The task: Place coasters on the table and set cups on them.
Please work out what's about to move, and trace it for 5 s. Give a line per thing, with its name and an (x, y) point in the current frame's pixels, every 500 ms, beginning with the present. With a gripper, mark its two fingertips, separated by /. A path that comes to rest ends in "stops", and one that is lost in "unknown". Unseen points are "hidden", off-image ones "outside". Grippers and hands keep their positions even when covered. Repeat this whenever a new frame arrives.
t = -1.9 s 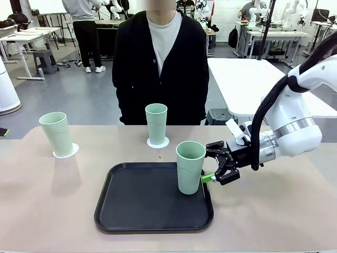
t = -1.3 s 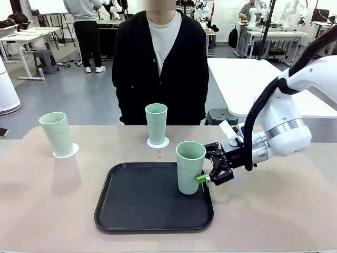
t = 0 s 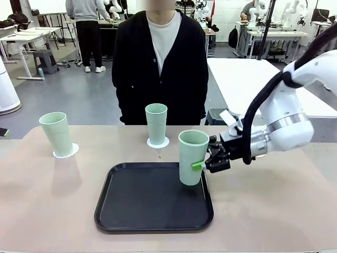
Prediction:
light green plastic cup: (192, 157) (202, 128) (210, 115) (226, 115) (285, 102) (290, 89) (287, 86) (274, 104) (267, 115) (263, 121) (262, 125)
robot's right gripper: (188, 151)/(192, 166) (200, 121)/(203, 133) (208, 109)/(210, 121) (218, 112)/(221, 124) (281, 99)/(285, 106) (285, 88)/(287, 94) (281, 86)/(283, 94) (269, 104)/(271, 113) (262, 112)/(264, 120) (259, 120)/(262, 128) (259, 124)/(262, 131)

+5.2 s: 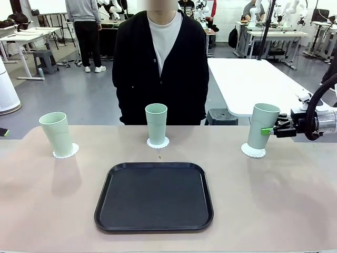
light green plastic cup: (262, 126) (262, 128) (262, 130) (261, 133) stops
robot's right gripper: (259, 124)/(262, 131) (259, 124)/(261, 132) (258, 127)/(262, 137) (257, 131)/(261, 141) (256, 131)/(259, 141) (256, 130)/(260, 141) (258, 134)/(263, 144) (265, 138)/(271, 149) (284, 141)/(288, 152) (306, 119)/(311, 132) (309, 96)/(302, 106)

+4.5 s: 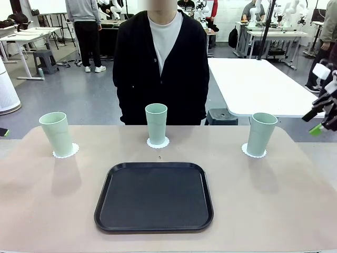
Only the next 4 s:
robot's right gripper: (306, 119)/(311, 132) (309, 96)/(302, 106) (309, 97)/(301, 106) (308, 97)/(301, 106) (322, 116)/(302, 117) (285, 146)/(273, 137) (329, 125)/outside outside outside

